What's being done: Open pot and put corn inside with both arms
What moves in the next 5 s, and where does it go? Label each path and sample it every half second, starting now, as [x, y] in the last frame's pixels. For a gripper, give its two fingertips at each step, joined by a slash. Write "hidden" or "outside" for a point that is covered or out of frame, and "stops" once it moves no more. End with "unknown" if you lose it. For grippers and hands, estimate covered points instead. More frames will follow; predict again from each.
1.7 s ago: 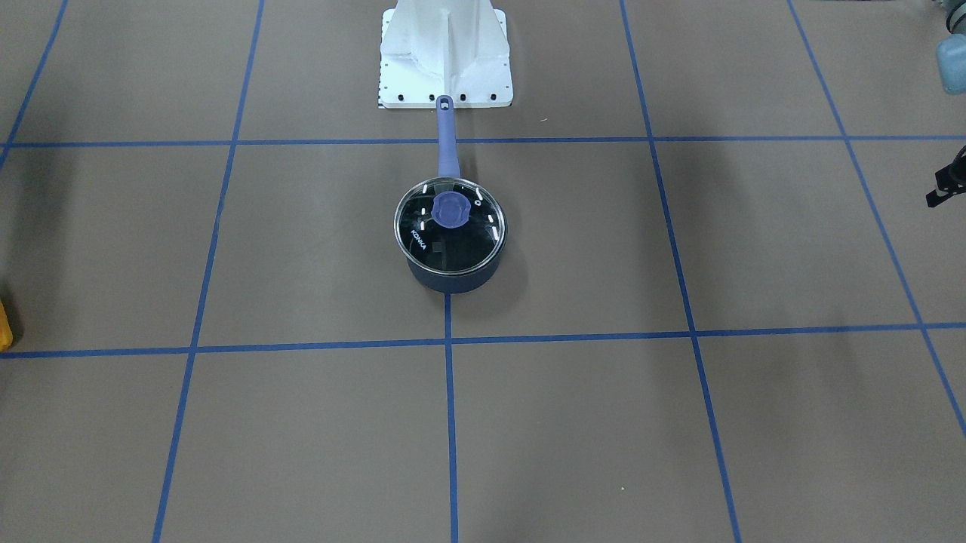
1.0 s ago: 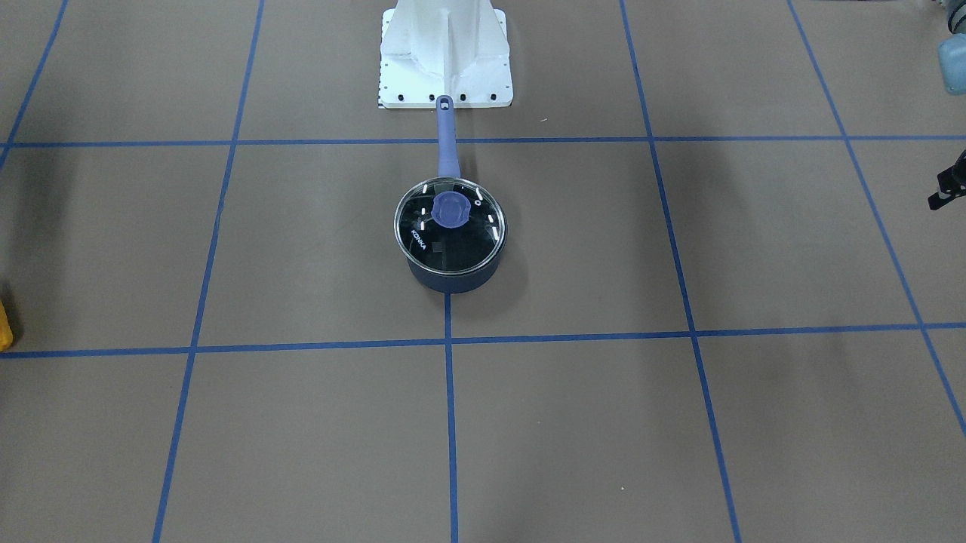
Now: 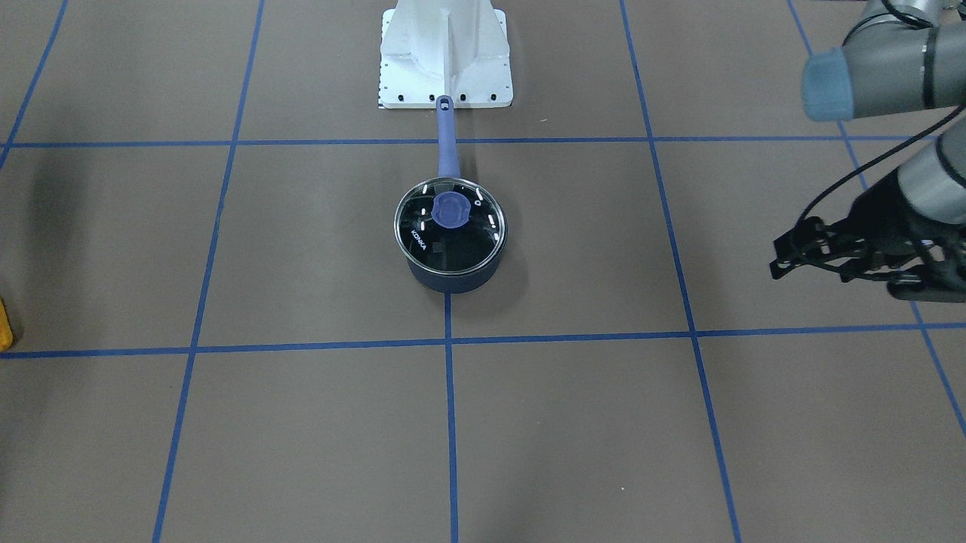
robot's left gripper: [836, 277]/[772, 274] [682, 268]/[618, 266] [595, 250]/[531, 248] [560, 241]/[496, 236] [534, 236]/[472, 230] [532, 236]/[470, 230] [533, 236]/[471, 230] [533, 236]/[472, 230] [533, 236]/[471, 229] [532, 235]/[470, 228] [514, 230]/[455, 222]
robot's right gripper: outside outside outside [0, 303]/outside [5, 302]/outside [11, 301]/outside [11, 304]/outside [12, 304]/outside [2, 308]/outside [5, 312]/outside [15, 321]/outside

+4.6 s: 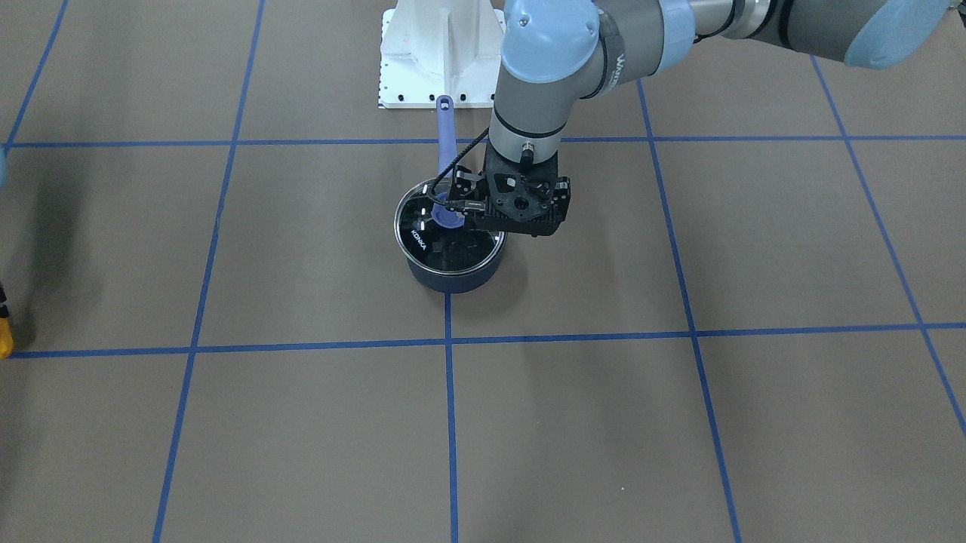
glass lid with blue knob: [450, 223] [450, 223] [450, 223] [450, 223] [450, 224] [451, 224] [453, 226] [456, 229] [459, 232] [502, 242] [559, 255]
yellow corn cob: [2, 332] [7, 341] [12, 350] [17, 358] [20, 358] [23, 359] [51, 354] [97, 344] [144, 335] [229, 305] [331, 268]
robot's left gripper: [531, 234]/[469, 228] [511, 229]/[451, 221] [493, 224]/[435, 213] [485, 220]/[429, 210] [482, 220]/[429, 210] [474, 221]/[432, 213] [470, 220]/[432, 213] [469, 219]/[434, 212] [474, 219]/[437, 211] [523, 232]/[484, 222] [587, 247]/[548, 236]
robot's right gripper: [6, 313]/outside [17, 322]/outside [33, 336]/[6, 348] [38, 338]/[11, 350] [44, 338]/[17, 350] [44, 339]/[18, 351] [45, 339]/[18, 351] [47, 339]/[20, 351] [121, 325]/[95, 338] [284, 277]/[261, 289] [382, 239]/[361, 251]

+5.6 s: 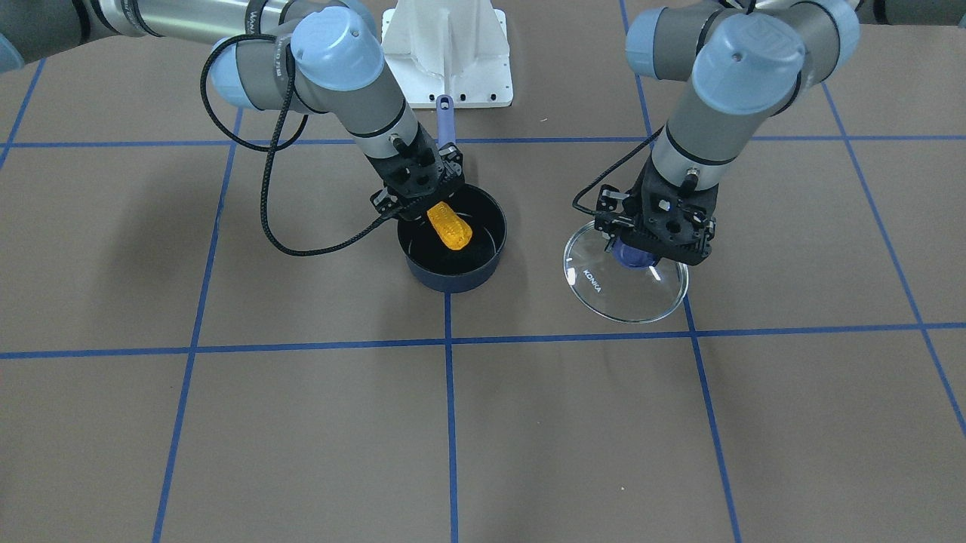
glass lid with blue knob: [625, 270] [684, 278] [722, 271] [756, 262] [780, 255] [779, 257] [777, 259] stops
yellow corn cob: [447, 225] [455, 246] [453, 249] stops
robot's left gripper: [649, 262]/[609, 250] [707, 272]/[666, 258] [776, 271]/[738, 258] [803, 254]/[769, 241] [806, 252]/[773, 239] [804, 253]/[771, 241] [804, 255]/[771, 243] [812, 257]/[765, 239] [852, 260]/[798, 243] outside/[914, 250] outside/[951, 251]
robot's right gripper: [450, 207]/[431, 221] [464, 193]/[428, 220] [465, 188]/[417, 224] [446, 203]/[395, 237] [435, 213]/[382, 247] [428, 217]/[375, 250] [423, 221]/[369, 254] [417, 226]/[362, 259] [365, 253]/[304, 283] [209, 303]/[138, 321] [26, 296]/outside

